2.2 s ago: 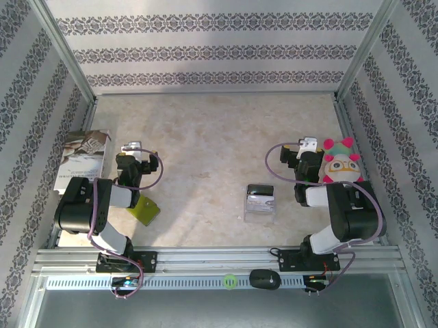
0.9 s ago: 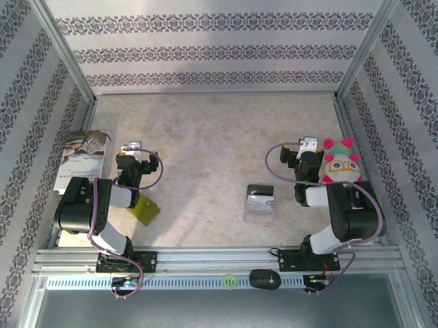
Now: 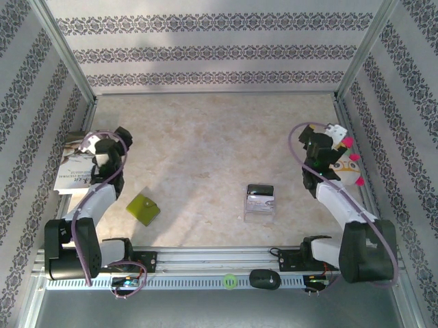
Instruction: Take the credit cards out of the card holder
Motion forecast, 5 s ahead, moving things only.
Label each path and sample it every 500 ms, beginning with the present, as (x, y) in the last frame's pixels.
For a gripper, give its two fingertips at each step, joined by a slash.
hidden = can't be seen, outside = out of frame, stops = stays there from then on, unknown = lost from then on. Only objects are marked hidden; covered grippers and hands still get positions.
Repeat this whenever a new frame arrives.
clear plastic card stand: (259, 203) (259, 203) (259, 203) (259, 203) (259, 203) (259, 203) (259, 203) (259, 203) (255, 200) (239, 179) (220, 158)
robot's left gripper: (105, 149)/(120, 131) (129, 147)/(132, 131) (172, 149)/(182, 140) (177, 160)/(189, 152) (180, 165)/(192, 157) (180, 166)/(192, 157) (180, 166)/(192, 157) (181, 166)/(193, 158) (180, 164)/(192, 157) (170, 161)/(186, 155) (164, 165)/(180, 158)
robot's right gripper: (314, 129)/(337, 142) (296, 145)/(314, 160) (263, 180)/(284, 188) (262, 199)/(280, 204) (263, 204)/(281, 207) (260, 206)/(278, 209) (258, 203)/(276, 206) (256, 202)/(274, 205) (251, 198)/(269, 201) (236, 180)/(253, 181) (214, 154)/(229, 154)

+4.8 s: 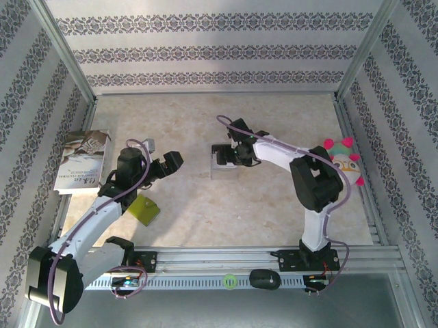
clear plastic card stand: (224, 161) (211, 151) stops
green card holder: (143, 209) (143, 209) (143, 209) (143, 209) (145, 208) (153, 206) (170, 203) (188, 200) (198, 198) stops
robot's left gripper: (166, 164)/(182, 157) (162, 165)/(178, 158) (161, 165)/(177, 157) (133, 180)/(152, 166) (126, 214)/(141, 198) (140, 205)/(151, 198) (165, 193)/(178, 189) (187, 182)/(203, 179) (161, 172)/(181, 167) (156, 179)/(176, 174) (164, 184)/(183, 179)
robot's right gripper: (221, 161)/(237, 162) (209, 150)/(224, 151) (207, 144)/(224, 145) (197, 154)/(215, 151) (203, 161)/(220, 157) (207, 164)/(224, 161) (209, 171)/(225, 168) (209, 179)/(223, 177) (203, 186)/(213, 186) (199, 186)/(207, 187) (203, 185)/(203, 185)

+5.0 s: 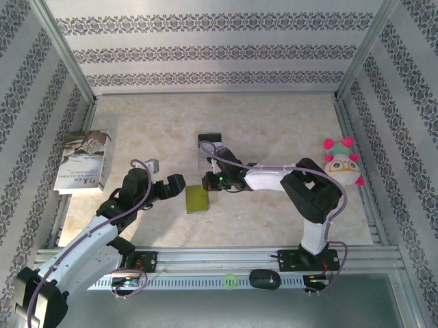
green card holder: (197, 199) (210, 186) (216, 178) (211, 172) (205, 168) (199, 166) (205, 167) (210, 168) stops
robot's left gripper: (164, 184)/(183, 179) (187, 183)/(199, 182) (196, 175)/(204, 176) (198, 167)/(201, 170) (195, 164)/(198, 167) (193, 164)/(197, 169) (196, 167)/(197, 168) (208, 171)/(210, 171) stops
robot's right gripper: (203, 185)/(204, 185) (211, 173)/(211, 173) (218, 164)/(218, 164) (211, 156)/(211, 156) (207, 151)/(207, 151) (204, 148)/(204, 148) (204, 147)/(205, 147) (225, 159)/(235, 159) (217, 178)/(230, 175) (218, 173)/(228, 170) (220, 170)/(221, 170)

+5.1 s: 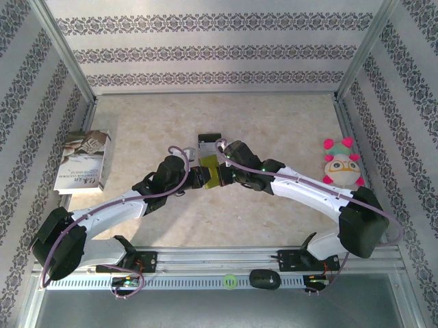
green card holder: (211, 172) (215, 172) (214, 174) (215, 173) (213, 172) (213, 173) (219, 182) (224, 191) (222, 194) (216, 194) (225, 195)
robot's left gripper: (209, 173)/(211, 173) (211, 173)/(213, 173) (211, 175)/(213, 175) (212, 173)/(214, 173) (210, 172)/(212, 172) (210, 172)/(211, 172) (210, 174)/(211, 174) (212, 192)/(218, 190) (202, 192)/(211, 189) (196, 188)/(205, 187) (196, 195)/(204, 194)
robot's right gripper: (221, 170)/(221, 170) (232, 168)/(233, 168) (237, 165)/(250, 164) (222, 166)/(234, 166) (217, 166)/(224, 166) (224, 168)/(230, 168) (227, 171)/(227, 171) (235, 190)/(236, 190) (235, 190)/(235, 190) (229, 186)/(229, 186) (251, 198)/(251, 198)

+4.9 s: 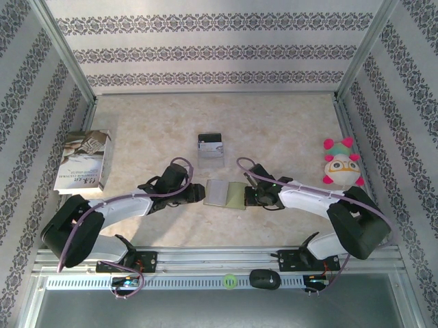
robot's left gripper: (196, 194)/(204, 193) (207, 190)/(216, 190) (232, 193)/(237, 193) (236, 194)/(241, 194) (234, 194)/(239, 195) (204, 186)/(211, 185) (186, 179)/(195, 177) (170, 185)/(179, 182) (172, 190)/(182, 186) (174, 190)/(183, 187) (181, 193)/(190, 191)
robot's right gripper: (251, 198)/(251, 198) (250, 198)/(252, 198) (251, 189)/(260, 190) (248, 180)/(252, 181) (243, 185)/(243, 185) (241, 186)/(247, 187) (217, 177)/(229, 173) (206, 190)/(218, 184) (212, 199)/(228, 191) (209, 200)/(226, 191) (215, 194)/(223, 191)

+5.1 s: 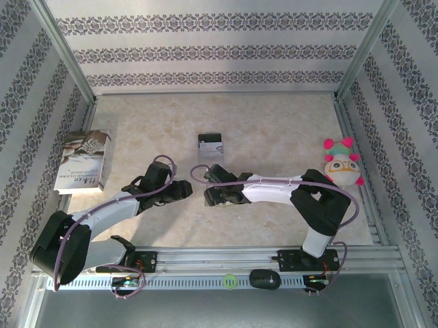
green card holder: (224, 194) (224, 194) (224, 194) (219, 195) (209, 195) (203, 200) stops
robot's left gripper: (182, 193)/(191, 190) (182, 190)/(192, 187) (183, 190)/(192, 187) (193, 190)/(198, 189) (200, 188)/(204, 187) (196, 187)/(196, 187) (191, 195)/(191, 195) (187, 200)/(187, 200) (191, 197)/(191, 197) (205, 193)/(206, 193) (226, 200)/(226, 200)
robot's right gripper: (211, 197)/(224, 191) (207, 199)/(224, 191) (218, 194)/(222, 192) (218, 192)/(218, 192) (204, 192)/(205, 192) (198, 196)/(199, 196) (199, 197)/(199, 196) (198, 196)/(203, 195) (211, 189)/(221, 187) (221, 185)/(231, 184) (231, 185)/(239, 184)

